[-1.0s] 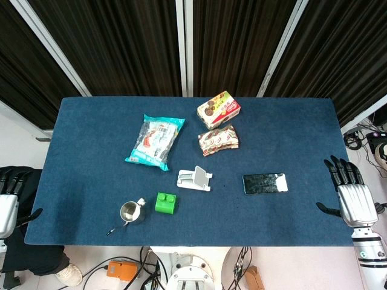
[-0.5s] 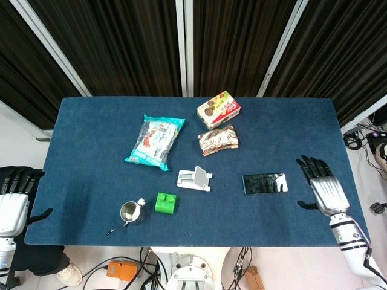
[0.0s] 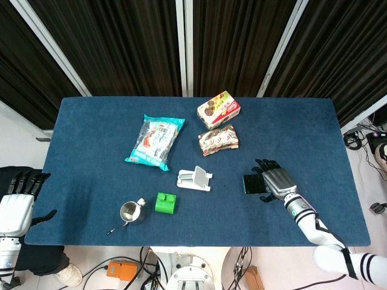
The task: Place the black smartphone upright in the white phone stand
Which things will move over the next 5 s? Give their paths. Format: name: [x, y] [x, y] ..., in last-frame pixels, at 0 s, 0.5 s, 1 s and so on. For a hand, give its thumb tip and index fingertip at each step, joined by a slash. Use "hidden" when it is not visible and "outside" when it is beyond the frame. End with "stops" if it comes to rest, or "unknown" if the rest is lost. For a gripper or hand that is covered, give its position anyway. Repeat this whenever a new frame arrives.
black smartphone: [265, 184] [265, 184] [264, 183] [261, 180] [252, 176] [224, 171] [203, 166] [196, 168] [196, 170] stops
right robot hand: [260, 198]/[252, 169] [255, 196]/[247, 172] [253, 194]/[245, 171] [248, 191]/[243, 168] [241, 187]/[237, 164] [215, 183]/[213, 155] [195, 179]/[197, 150] [188, 180]/[190, 152] [187, 181]/[188, 153] [189, 181]/[188, 153] [207, 178]/[207, 146]

